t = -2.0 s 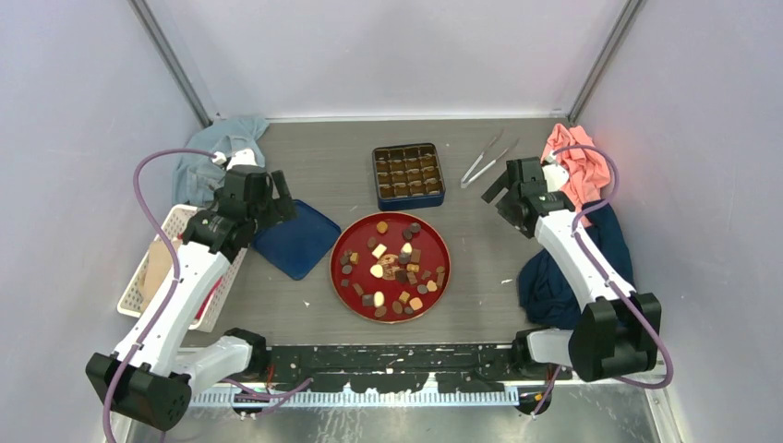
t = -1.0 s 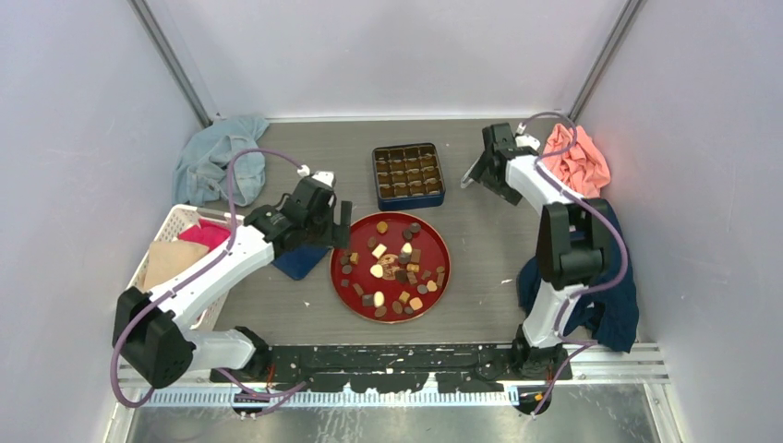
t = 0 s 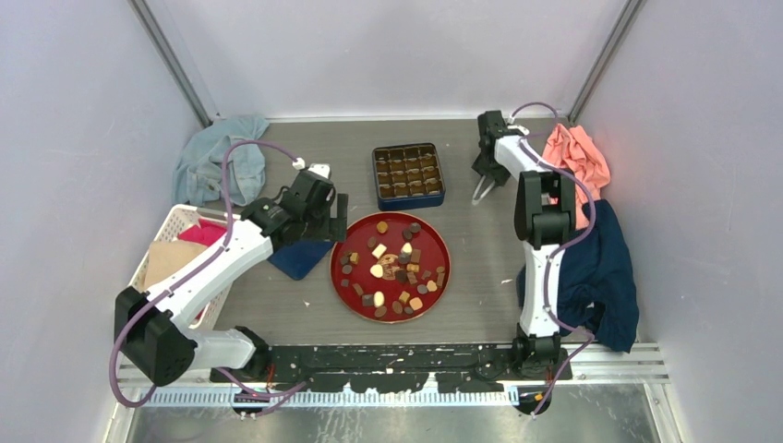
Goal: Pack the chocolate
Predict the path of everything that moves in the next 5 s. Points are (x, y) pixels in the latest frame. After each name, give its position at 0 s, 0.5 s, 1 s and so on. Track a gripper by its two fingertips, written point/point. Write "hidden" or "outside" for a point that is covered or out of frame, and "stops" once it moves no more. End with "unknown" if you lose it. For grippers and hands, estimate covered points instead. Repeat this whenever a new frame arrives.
metal tongs: (494, 173) (496, 179) (498, 185) (498, 185) (496, 186) (483, 195) (463, 214) (452, 250) (443, 273) (438, 270) (432, 267)
robot's right gripper: (485, 176)/(500, 184) (482, 210)/(513, 220) (483, 182)/(514, 190) (487, 186)/(510, 193) (486, 180)/(505, 187) (489, 188)/(494, 190) (446, 214)/(454, 215) (442, 258)/(458, 258) (439, 268)/(455, 264) (428, 264)/(443, 259) (423, 262)/(437, 258)

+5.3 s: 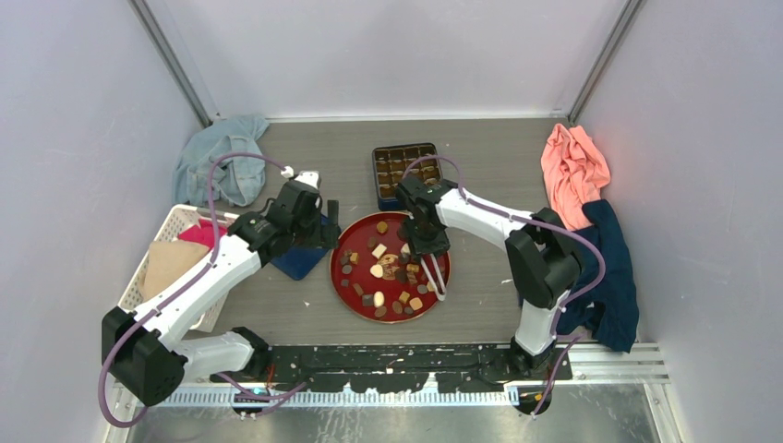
metal tongs: (429, 266) (433, 259) (437, 253) (451, 243) (470, 231) (477, 226) stops
robot's right gripper: (420, 261)/(435, 257) (416, 257)/(432, 252) (423, 254)/(440, 250) (465, 230)/(482, 229) (468, 218)/(489, 221) (464, 217)/(496, 225) (465, 220)/(496, 231) (463, 215)/(488, 225) (469, 212)/(487, 220) (467, 212)/(487, 221) (473, 220)/(477, 222)

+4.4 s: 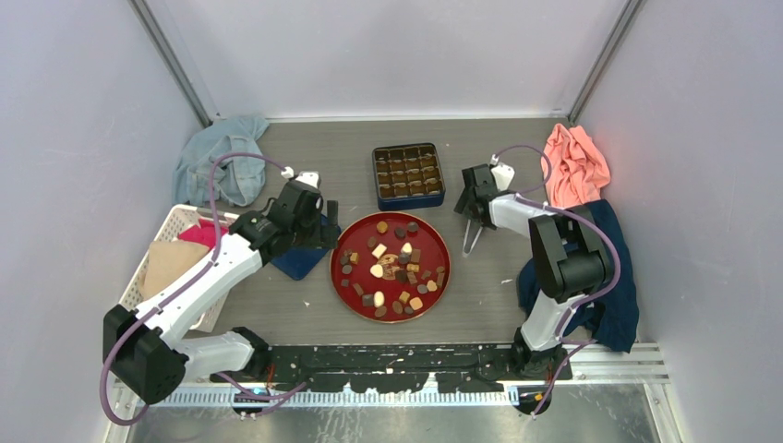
metal tongs: (477, 226) (476, 225) (467, 238) (451, 273) (483, 274) (510, 269) (506, 268) (495, 261) (491, 244) stops
robot's right gripper: (466, 211)/(487, 220) (474, 220)/(477, 221) (462, 222)/(471, 224) (440, 256)/(460, 255) (432, 253)/(452, 250) (482, 252)/(505, 256) (490, 257)/(509, 262) (491, 248)/(492, 248) (473, 221)/(498, 228) (481, 235)/(510, 247) (476, 234)/(500, 243)

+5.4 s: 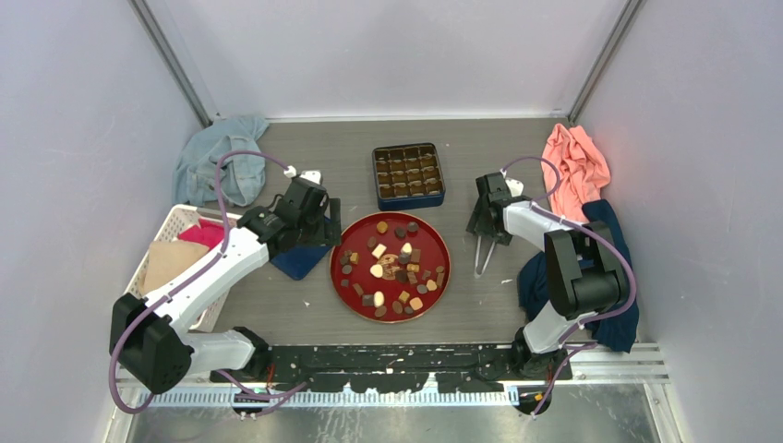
metal tongs: (486, 241) (485, 241) (483, 239) (478, 235) (475, 238) (461, 246) (445, 259) (442, 258) (441, 259) (437, 259) (432, 259)
robot's right gripper: (477, 233)/(497, 240) (476, 236)/(497, 243) (482, 237)/(488, 239) (473, 226)/(479, 228) (470, 238)/(483, 240) (442, 253)/(457, 252) (435, 261)/(450, 256) (436, 261)/(444, 258) (435, 262)/(442, 259) (433, 267)/(446, 262) (427, 265)/(441, 260)

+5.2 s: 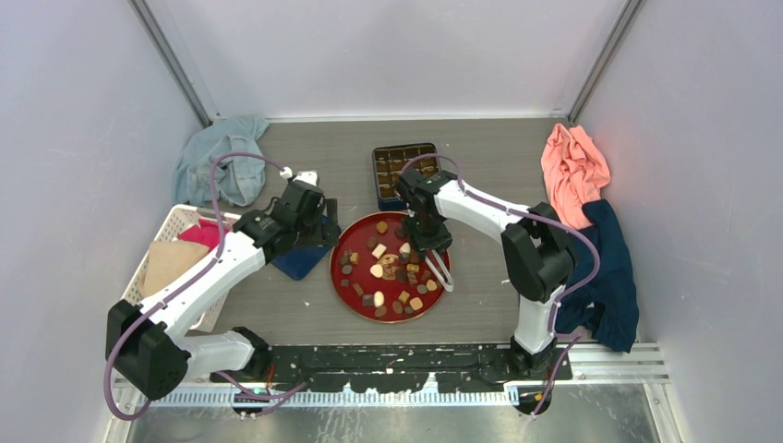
metal tongs: (431, 259) (428, 247) (425, 234) (416, 207) (408, 189) (402, 186) (395, 182) (395, 182) (409, 190) (419, 217) (426, 252)
robot's right gripper: (423, 261)/(437, 256) (423, 258)/(435, 254) (419, 239)/(431, 235) (405, 203)/(417, 200) (395, 182)/(407, 180) (388, 183)/(400, 182) (385, 184)/(398, 182) (385, 184)/(398, 183) (398, 183)/(406, 183) (423, 251)/(432, 249) (421, 272)/(433, 269)

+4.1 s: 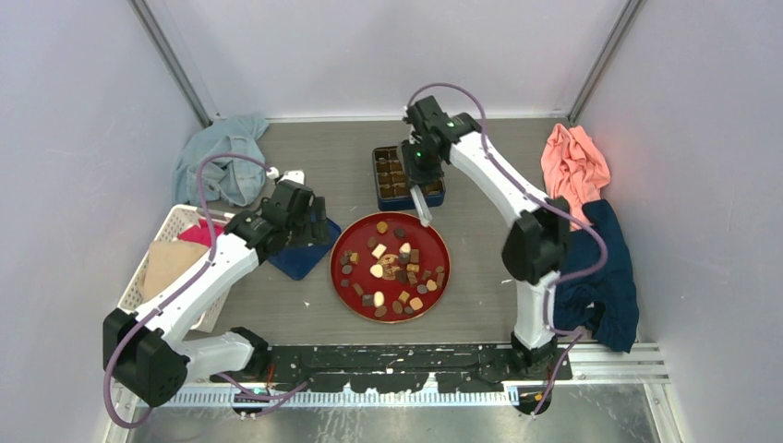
metal tongs: (414, 192) (421, 226) (428, 260) (433, 283) (436, 285) (440, 288) (437, 273) (429, 234) (422, 197) (412, 184) (408, 185)
robot's right gripper: (407, 189)/(415, 188) (422, 264)/(432, 262) (420, 274)/(433, 271) (425, 283)/(440, 279) (425, 286)/(441, 282) (433, 289)/(448, 284) (432, 288)/(444, 284) (424, 255)/(437, 252) (414, 196)/(425, 195) (403, 183)/(414, 182) (401, 186)/(411, 185)

